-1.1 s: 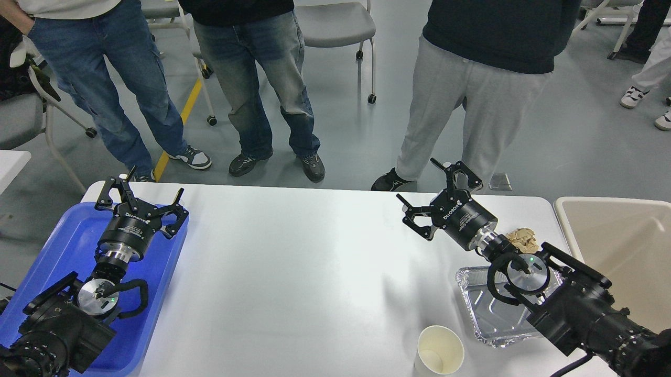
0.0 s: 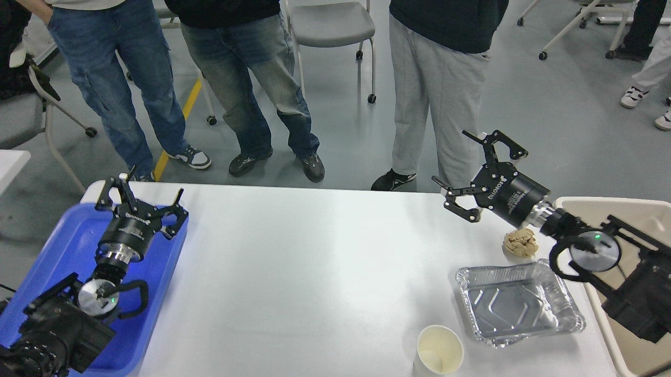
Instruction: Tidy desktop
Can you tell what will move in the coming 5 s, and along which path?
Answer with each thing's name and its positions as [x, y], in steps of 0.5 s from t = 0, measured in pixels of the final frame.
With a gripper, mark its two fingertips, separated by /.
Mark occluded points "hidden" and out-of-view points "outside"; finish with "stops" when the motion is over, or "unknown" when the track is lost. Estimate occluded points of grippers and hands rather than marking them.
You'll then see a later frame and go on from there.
white paper cup: [438, 354] [438, 354] [438, 354] [438, 354] [438, 354] [438, 354] [439, 354] [447, 352] [455, 350] [496, 325] [550, 281]
robot's right gripper: [470, 129]/[441, 169] [501, 127]/[483, 178] [503, 221]/[517, 261] [500, 299]/[530, 326] [475, 313]/[505, 338] [452, 323]/[481, 347] [444, 334]/[473, 358] [446, 345]/[455, 352] [461, 346]/[461, 346] [502, 327]/[502, 327] [556, 276]/[556, 276]

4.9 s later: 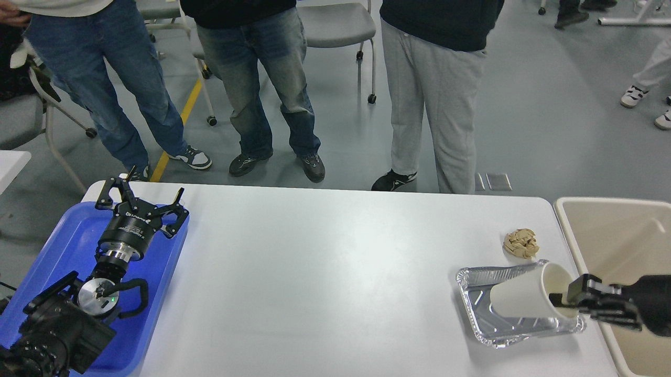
white paper cup: [535, 292] [606, 240] [655, 178] hidden hidden [670, 264] [661, 270] hidden hidden hidden hidden
robot's right gripper: [543, 288]/[543, 288] [616, 232]/[616, 232] outside outside outside outside outside/[667, 301] outside/[664, 307] outside/[659, 255] [650, 121]/[618, 164] [567, 64]/[522, 102]

